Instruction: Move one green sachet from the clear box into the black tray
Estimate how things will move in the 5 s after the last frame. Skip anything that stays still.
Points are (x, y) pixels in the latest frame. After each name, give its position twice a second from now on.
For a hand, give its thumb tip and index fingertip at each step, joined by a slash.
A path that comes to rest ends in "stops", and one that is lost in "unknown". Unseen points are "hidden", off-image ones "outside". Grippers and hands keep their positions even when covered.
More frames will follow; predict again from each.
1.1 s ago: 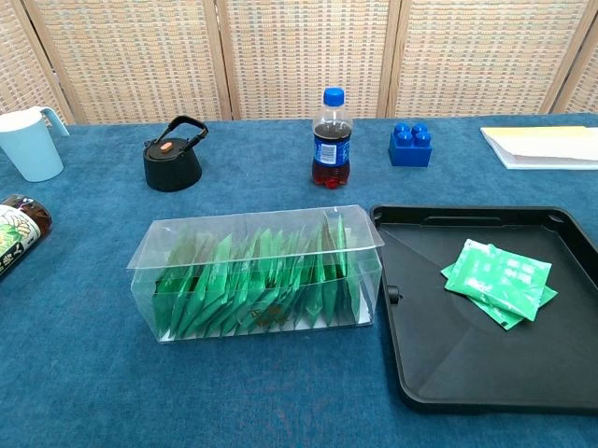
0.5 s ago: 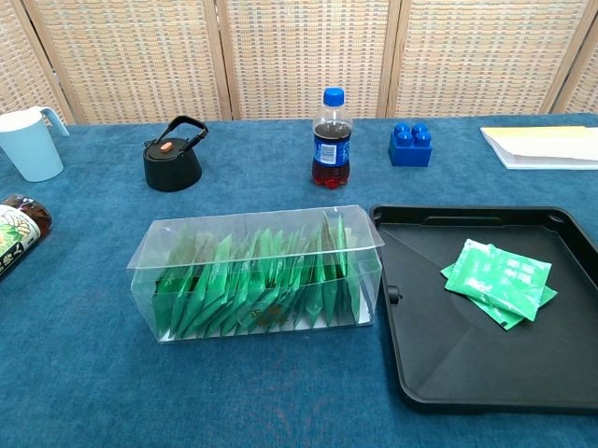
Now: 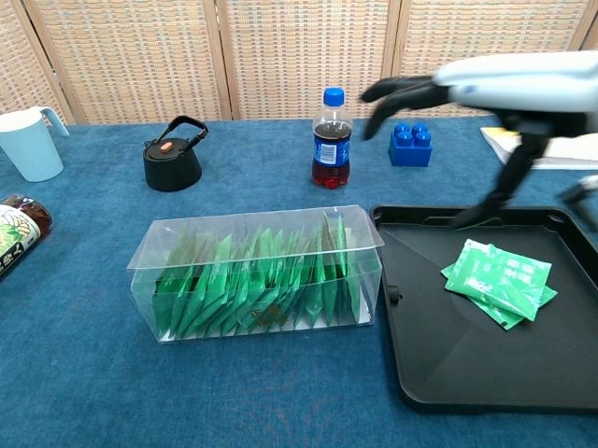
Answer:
clear plastic box with hinged lid: (257, 273) (257, 273) (256, 272) (251, 262) (251, 239) (253, 238) (253, 245) stops
white and black robot hand: (452, 223)/(366, 137) (321, 271)/(248, 192) (293, 269)/(233, 205) (267, 212)/(235, 187) (252, 157)/(228, 137) (241, 150)/(222, 132) (254, 173)/(226, 146) (275, 227)/(241, 193) (290, 261)/(258, 230) (296, 269)/(268, 241) (296, 270)/(272, 246)

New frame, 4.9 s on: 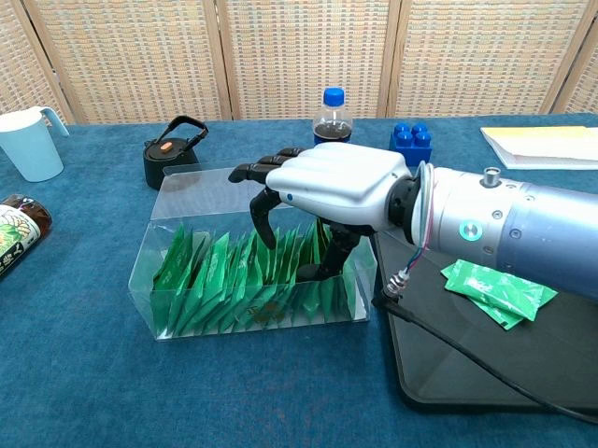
green sachet: (289, 274) (285, 273) (284, 273) (284, 273) (285, 273) (285, 271) (286, 262) (291, 211) (344, 141) (455, 180) (508, 276)
white and black robot hand: (298, 273)/(272, 247) (290, 259)/(271, 242) (289, 252)/(276, 244) (286, 253)/(275, 247) (287, 251)/(281, 250) (289, 250)/(283, 249) (288, 238)/(282, 236) (289, 185)/(282, 183) (360, 104)/(353, 103) (488, 135)/(472, 127) (544, 203)/(498, 171)

